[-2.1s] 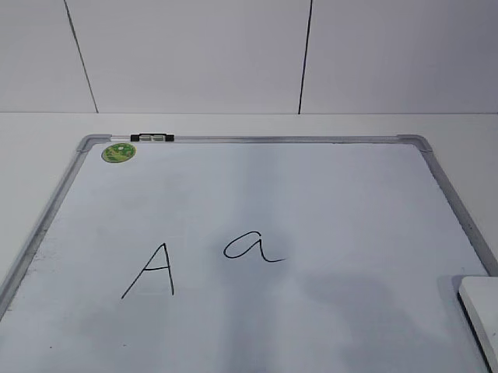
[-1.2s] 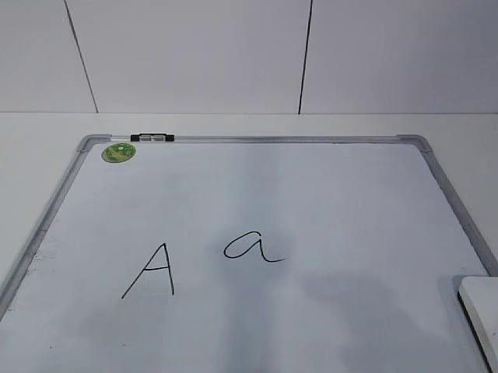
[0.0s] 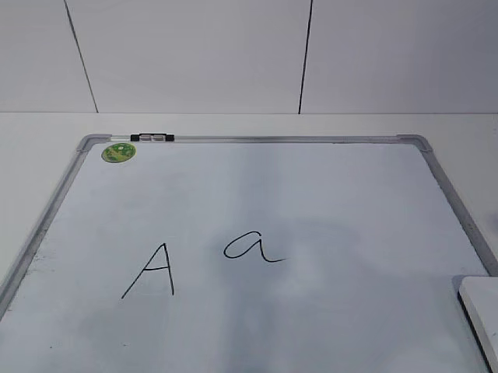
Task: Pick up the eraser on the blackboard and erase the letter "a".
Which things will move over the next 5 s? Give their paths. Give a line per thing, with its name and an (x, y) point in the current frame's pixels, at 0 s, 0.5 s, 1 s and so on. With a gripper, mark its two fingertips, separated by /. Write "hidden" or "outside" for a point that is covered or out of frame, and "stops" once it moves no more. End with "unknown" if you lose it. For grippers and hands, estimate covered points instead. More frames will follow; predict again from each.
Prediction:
right gripper: outside outside outside outside outside outside outside outside (484, 335)/(496, 329) (481, 340)/(496, 334) (479, 346)/(496, 339)

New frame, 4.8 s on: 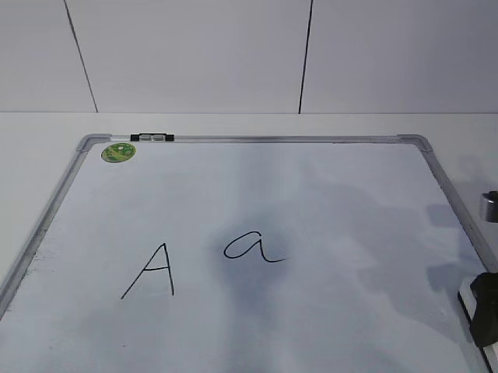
white whiteboard eraser: (495, 329) (495, 329) (495, 327) (496, 319) (496, 312) (496, 304) (496, 298) (496, 299) (496, 299) (496, 298) (496, 292)
right gripper: (479, 346)/(496, 339) (479, 345)/(496, 339) (482, 341)/(496, 335) (488, 330)/(496, 324) (494, 320)/(496, 313) (496, 313)/(496, 306) (494, 313)/(496, 306) (492, 314)/(496, 307) (491, 315)/(496, 308) (490, 313)/(496, 306) (487, 305)/(496, 298)

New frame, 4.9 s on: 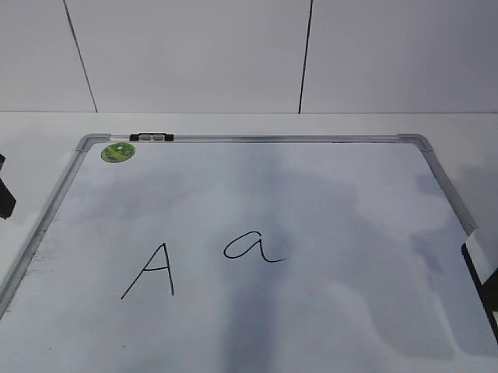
white whiteboard eraser: (496, 296) (496, 281) (474, 273) (460, 269) (459, 268) (440, 261) (412, 250) (381, 240) (293, 241) (284, 243) (282, 244)
left gripper: (8, 217)/(0, 219) (29, 216)/(0, 218) (38, 224)/(12, 226) (41, 231)/(18, 233) (38, 237)/(17, 238) (37, 239)/(19, 240) (37, 239)/(22, 240) stops
right gripper: (489, 310)/(496, 303) (481, 288)/(496, 281) (451, 278)/(496, 267) (434, 272)/(494, 259) (432, 272)/(493, 259) (413, 265)/(472, 250) (384, 254)/(443, 238) (354, 244)/(410, 226) (270, 246)/(318, 221) (261, 248)/(306, 223) (258, 249)/(303, 223)

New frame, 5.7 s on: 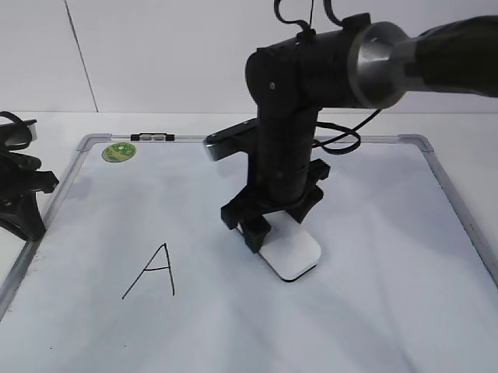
white whiteboard eraser: (279, 246) (266, 257) (254, 268) (316, 225) (413, 191) (451, 229) (451, 225) (454, 228) stops
left gripper: (38, 239)/(26, 239) (38, 239)/(26, 239) (38, 239)/(26, 239) (38, 239)/(25, 239) (37, 239)/(25, 239) (37, 239)/(25, 239) (37, 239)/(25, 239) (37, 239)/(25, 239) (37, 239)/(25, 239) (37, 239)/(25, 239) (42, 229)/(16, 232)
right gripper: (254, 251)/(298, 222) (240, 265)/(283, 231) (226, 278)/(268, 240) (288, 231)/(334, 201) (385, 189)/(437, 172) (423, 229)/(478, 220) (423, 225)/(478, 220) (426, 228)/(482, 224) (426, 228)/(482, 225) (426, 190)/(485, 188) (433, 180)/(492, 176)

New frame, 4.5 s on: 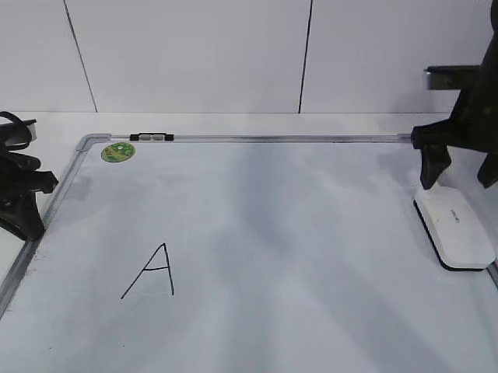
left gripper: (37, 239)/(25, 239) (41, 227)/(16, 230) (24, 167)/(0, 167) (2, 130)/(0, 130) outside outside outside outside outside outside outside
right gripper: (426, 188)/(485, 186) (433, 179)/(492, 176) (445, 158)/(496, 155) (476, 129)/(496, 127) outside outside outside outside outside outside outside

